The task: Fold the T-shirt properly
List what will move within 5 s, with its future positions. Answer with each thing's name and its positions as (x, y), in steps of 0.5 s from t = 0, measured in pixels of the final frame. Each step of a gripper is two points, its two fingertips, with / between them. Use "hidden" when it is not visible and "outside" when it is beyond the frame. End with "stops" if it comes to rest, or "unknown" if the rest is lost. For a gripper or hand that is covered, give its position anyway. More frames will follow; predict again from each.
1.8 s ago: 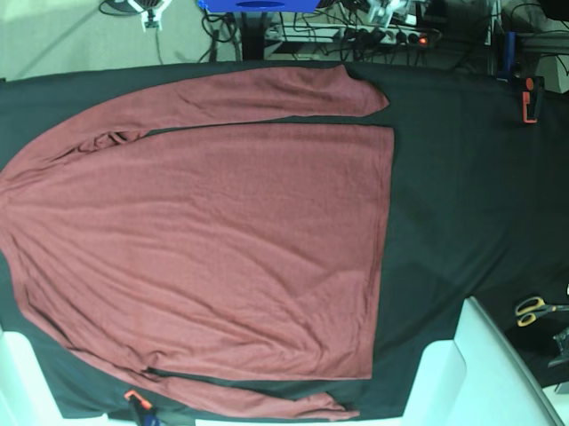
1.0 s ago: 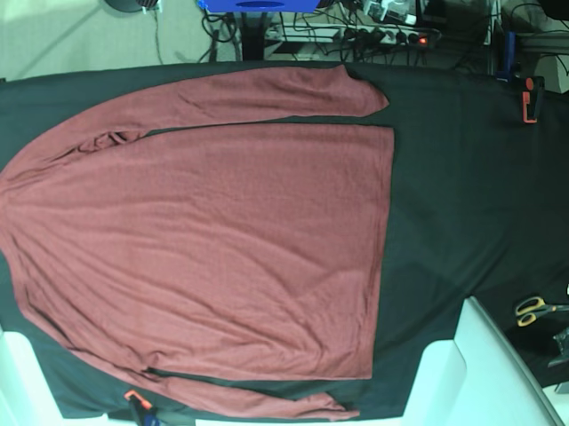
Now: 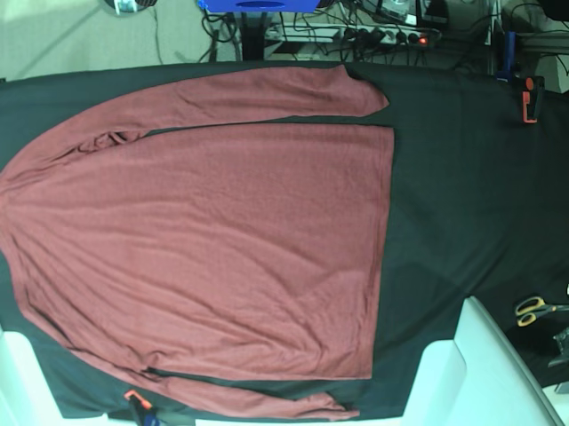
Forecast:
robot's left gripper: outside (417, 34)/(417, 34) (421, 70)/(412, 69) (419, 113)/(405, 112) (463, 138)/(452, 142) (441, 104)/(438, 104) (429, 74)/(410, 77) (397, 83)/(377, 85) (373, 86)/(354, 89) (362, 83)/(361, 83) (350, 119)/(349, 119)
robot's right gripper: outside (71, 45)/(70, 45) (34, 157)/(18, 150) (3, 184)/outside outside (12, 178)/(7, 156) (20, 175)/(9, 153) (20, 173)/(9, 151) (21, 172)/(9, 150) (20, 173)/(9, 151) (18, 190)/(7, 168)

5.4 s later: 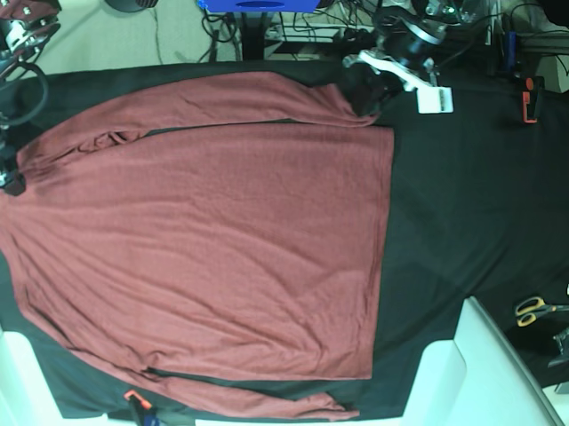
dark red long-sleeved T-shirt: (202, 238) (202, 239) (202, 240) (201, 243) (200, 249) (200, 252) stops
robot's left gripper: (361, 113)/(361, 113) (366, 115)/(365, 115) (366, 115)/(366, 115) (364, 127)/(364, 127) (384, 160)/(383, 160) (383, 195)/(383, 195) (361, 251)/(361, 251) (328, 270)/(327, 270) (372, 294)/(348, 299) (402, 159)/(382, 162) (420, 118)/(418, 119)
robot's right gripper: (14, 195)/(7, 169) (6, 188)/(1, 162) (17, 175)/(17, 171) (13, 173)/(13, 172) (8, 179)/(8, 178) (8, 178)/(8, 178) (14, 177)/(14, 177) stops

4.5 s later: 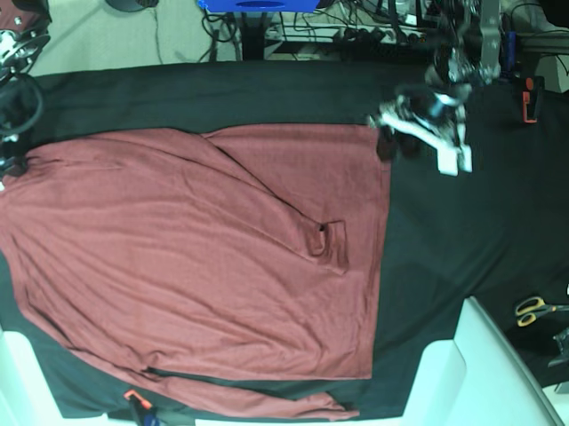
dark red long-sleeved T-shirt: (200, 255) (200, 255) (200, 255) (200, 255) (200, 255) (201, 251) (203, 242) (204, 229) (203, 217) (202, 223) (201, 235)
robot's left gripper: (402, 159)/(382, 162) (420, 118)/(418, 119) (423, 138)/(399, 146) (391, 145)/(366, 151) (373, 135)/(371, 135) (370, 132)/(369, 132) (403, 121)/(402, 122) (410, 105)/(408, 105) (410, 84)/(409, 85) (406, 118)/(404, 119) (404, 146)/(402, 147)
robot's right gripper: (16, 176)/(16, 175) (16, 176)/(16, 175) (16, 176)/(16, 175) (16, 176)/(16, 175) (22, 176)/(22, 175) (19, 172)/(19, 171) (12, 155)/(12, 154) outside outside outside (1, 175)/(1, 174)

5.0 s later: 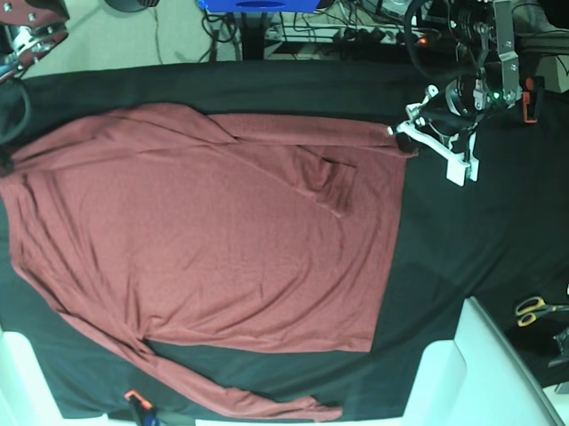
dark red long-sleeved T-shirt: (201, 235) (201, 246) (202, 254) (202, 257) stops
robot's left gripper: (404, 146)/(402, 147) (401, 163)/(399, 163) (400, 173)/(399, 173) (402, 186)/(401, 187) (402, 190)/(401, 190) (405, 195)/(404, 196) (404, 197)/(403, 198) (455, 209)/(441, 219) (445, 145)/(436, 157) (417, 116)/(406, 125) (409, 122)/(397, 131)
robot's right gripper: (1, 175)/(1, 174) (0, 200)/outside (0, 208)/(0, 207) outside (11, 239)/(11, 238) (10, 237)/(10, 236) (10, 235)/(10, 233) outside (0, 182)/(5, 153) outside/(4, 178) outside

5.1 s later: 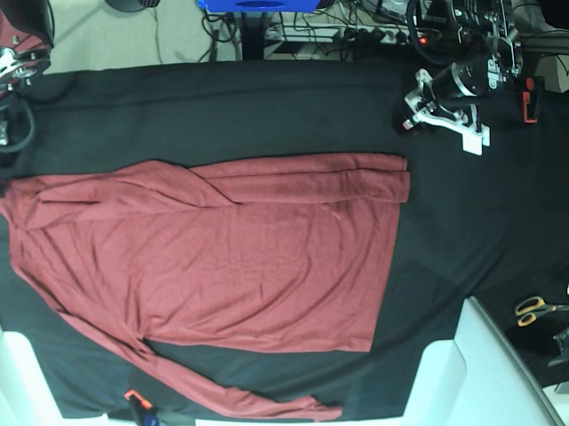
robot's left gripper: (411, 123)/(399, 132) (412, 123)/(400, 132) (412, 123)/(400, 132) (412, 121)/(400, 130) (412, 121)/(400, 130) (412, 123)/(400, 132) (406, 129)/(388, 145) (410, 151)/(395, 165) (392, 169)/(379, 182) (393, 165)/(381, 178) (406, 160)/(399, 168)
robot's right gripper: outside outside outside outside/(5, 178) outside/(4, 186) (10, 201)/(10, 199) (17, 200)/(18, 198) stops

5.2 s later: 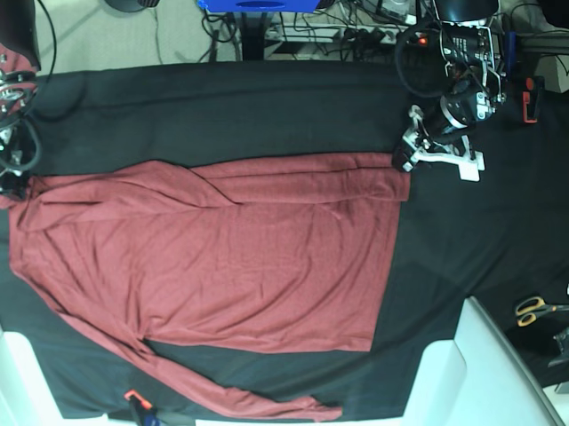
dark red long-sleeved T-shirt: (203, 259) (207, 256) (210, 252) (208, 230) (212, 215) (211, 204) (210, 197) (212, 190) stops
robot's left gripper: (404, 161)/(400, 165) (403, 155)/(402, 156) (434, 166)/(433, 167) (439, 151)/(439, 152) (441, 123)/(441, 124) (444, 115)/(443, 116) (444, 106)/(443, 106) (442, 92)/(442, 92) (504, 75)/(480, 103) (521, 88)/(493, 110) (497, 95)/(465, 109)
robot's right gripper: (15, 199)/(15, 197) (12, 200)/(12, 198) outside outside outside outside outside outside outside (69, 123)/(59, 104) (119, 134)/(110, 117)

